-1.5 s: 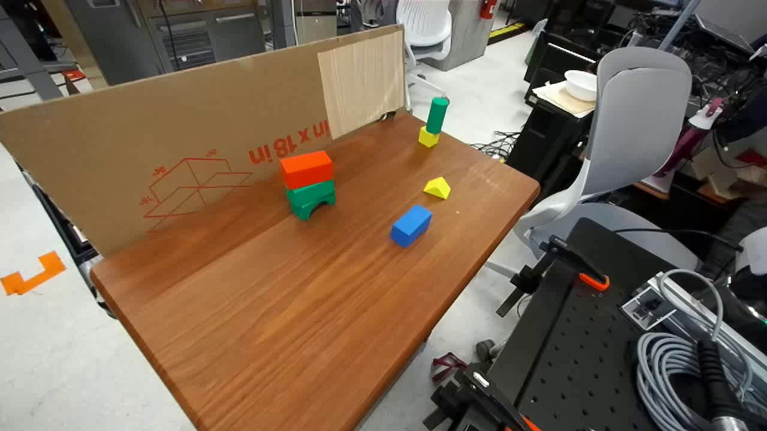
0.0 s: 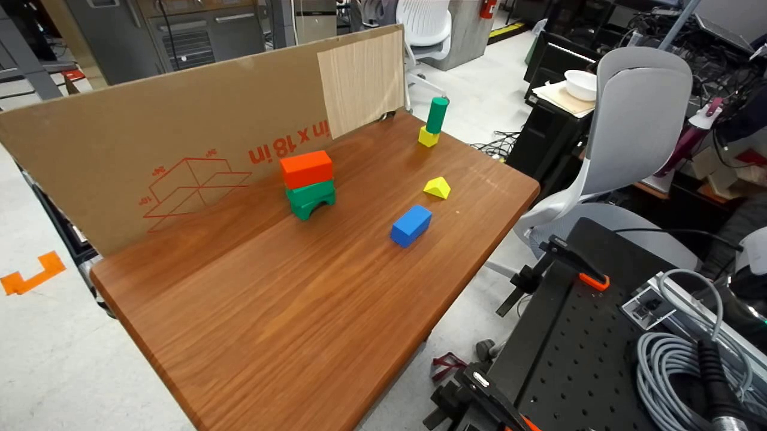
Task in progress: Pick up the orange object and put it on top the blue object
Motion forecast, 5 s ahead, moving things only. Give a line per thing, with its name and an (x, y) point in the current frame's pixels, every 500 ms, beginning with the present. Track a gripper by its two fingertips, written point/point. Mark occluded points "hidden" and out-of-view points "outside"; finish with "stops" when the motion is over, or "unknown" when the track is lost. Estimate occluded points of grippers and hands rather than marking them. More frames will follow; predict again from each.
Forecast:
orange rectangular block: (307, 170) (307, 170) (307, 170) (307, 170) (307, 170) (307, 170) (307, 170) (311, 167) (315, 155) (380, 174) (417, 191)
gripper: outside/(535, 2) (457, 81)/(397, 106) (410, 129)/(347, 152) (370, 135)/(306, 155) (341, 141)/(276, 159) (334, 147)/(271, 166) (340, 155)/(279, 175) (336, 164)/(293, 179) (336, 155)/(293, 170) (401, 157)/(363, 178) (447, 202)/(415, 226)

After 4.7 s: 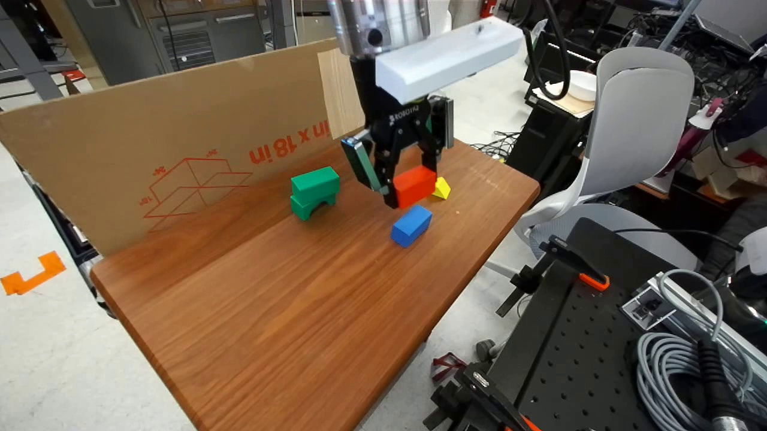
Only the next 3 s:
orange rectangular block: (415, 186) (419, 196) (424, 207) (422, 210) (417, 210) (412, 212) (407, 213)
gripper: (430, 182)/(395, 204) (450, 204)/(420, 230) (437, 198)/(411, 226) (436, 201)/(409, 229) (427, 201)/(400, 229) (432, 197)/(395, 236) (419, 165)/(377, 203)

